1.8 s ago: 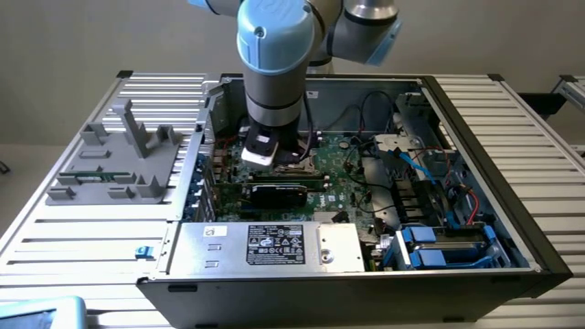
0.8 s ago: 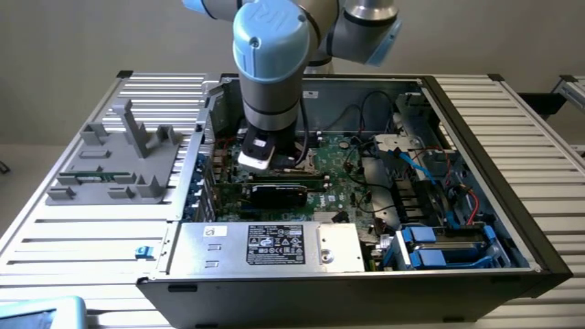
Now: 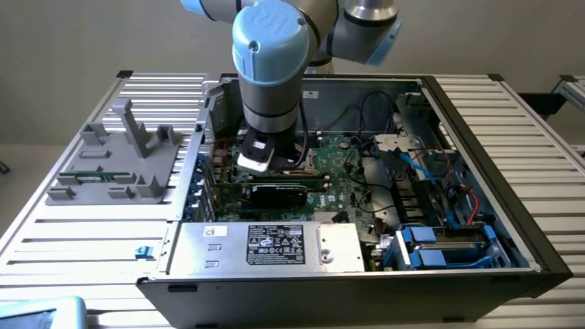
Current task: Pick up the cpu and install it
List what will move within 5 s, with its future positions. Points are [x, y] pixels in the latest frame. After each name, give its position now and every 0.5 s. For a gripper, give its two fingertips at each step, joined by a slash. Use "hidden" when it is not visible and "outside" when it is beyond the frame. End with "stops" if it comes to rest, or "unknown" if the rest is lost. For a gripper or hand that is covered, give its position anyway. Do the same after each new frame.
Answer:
gripper: [272, 165]/[273, 165] [272, 163]/[273, 163] [271, 157]/[272, 157] [272, 154]/[272, 155] [272, 154]/[272, 154] [272, 153]/[273, 153] [273, 154]/[274, 154] [275, 155]/[276, 155] [279, 155]/[280, 156] [282, 157]/[282, 157] [282, 159]/[283, 160]

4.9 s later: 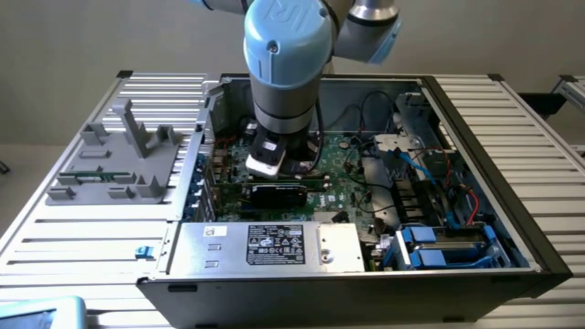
gripper: [282, 159]/[283, 159] [281, 161]/[282, 162] [278, 163]/[279, 163] [277, 162]/[278, 163] [276, 161]/[277, 161] [276, 162]/[277, 162] [276, 164]/[276, 164] [274, 166]/[275, 166] stops

